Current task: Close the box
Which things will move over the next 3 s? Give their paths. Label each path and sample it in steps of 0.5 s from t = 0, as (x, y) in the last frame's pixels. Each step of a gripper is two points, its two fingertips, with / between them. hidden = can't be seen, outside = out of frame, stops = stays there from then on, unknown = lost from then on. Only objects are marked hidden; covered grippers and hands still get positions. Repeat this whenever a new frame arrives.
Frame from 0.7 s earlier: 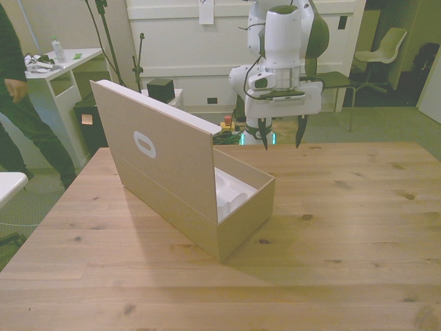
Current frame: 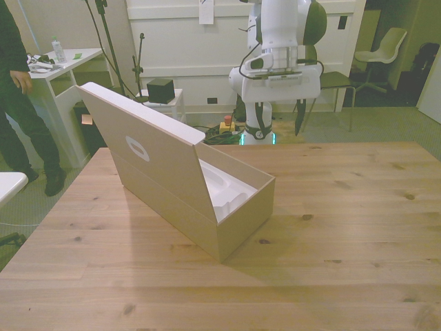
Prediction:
robot gripper: (264, 137)/(296, 135) (212, 110)/(244, 108) (160, 83)/(192, 82) (108, 56)/(140, 55) (72, 56)/(100, 56) (54, 81)/(78, 80) (79, 123)/(102, 110)

